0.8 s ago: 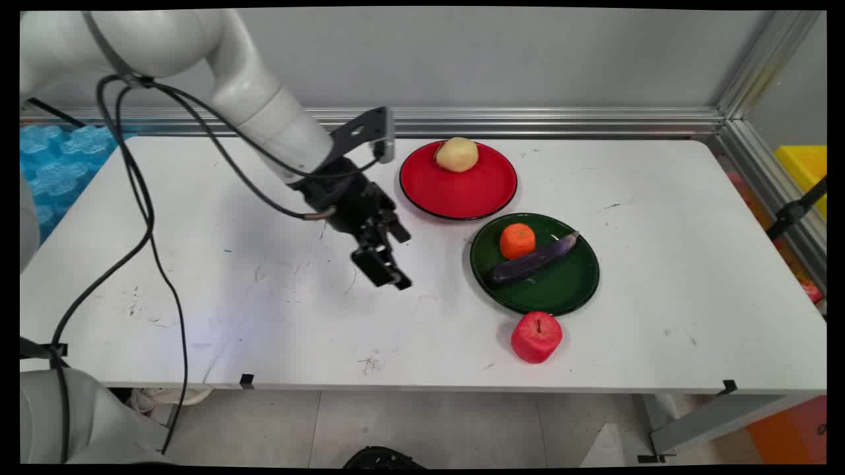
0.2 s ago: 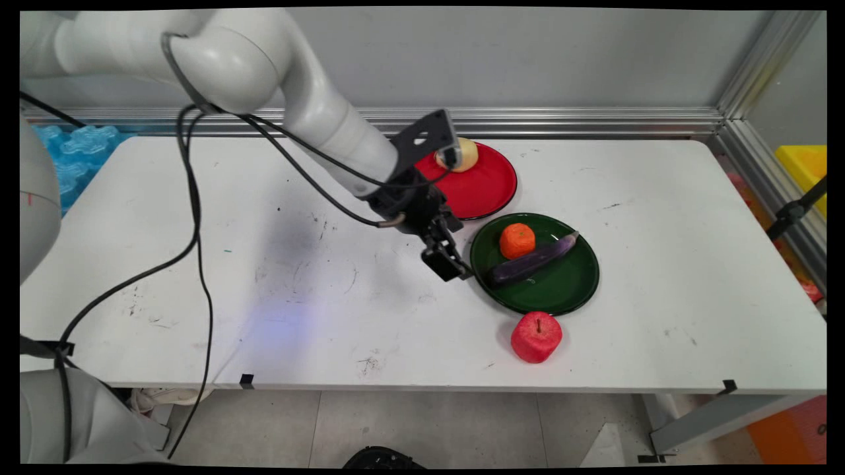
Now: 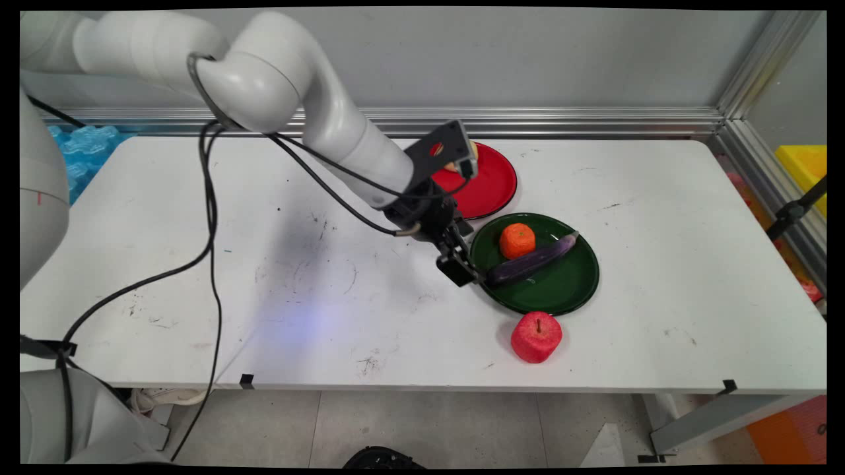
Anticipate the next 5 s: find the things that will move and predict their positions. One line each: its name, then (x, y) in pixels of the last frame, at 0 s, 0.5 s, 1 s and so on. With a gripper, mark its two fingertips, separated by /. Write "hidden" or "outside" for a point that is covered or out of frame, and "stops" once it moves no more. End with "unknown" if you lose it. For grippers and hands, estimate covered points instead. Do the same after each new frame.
purple eggplant: (532, 263) (532, 263) (532, 263) (534, 263) (538, 260) (546, 242) (538, 218) (512, 190) (492, 178) (480, 175) (471, 175)
black robot gripper: (479, 281)/(470, 234) (494, 288)/(487, 244) (503, 287)/(496, 250) (509, 285)/(504, 256) (511, 279)/(507, 259) (515, 261)/(511, 242) (505, 236)/(502, 217) (479, 206)/(478, 188) (458, 192)/(458, 174) (446, 188)/(446, 171) (438, 187)/(438, 169)

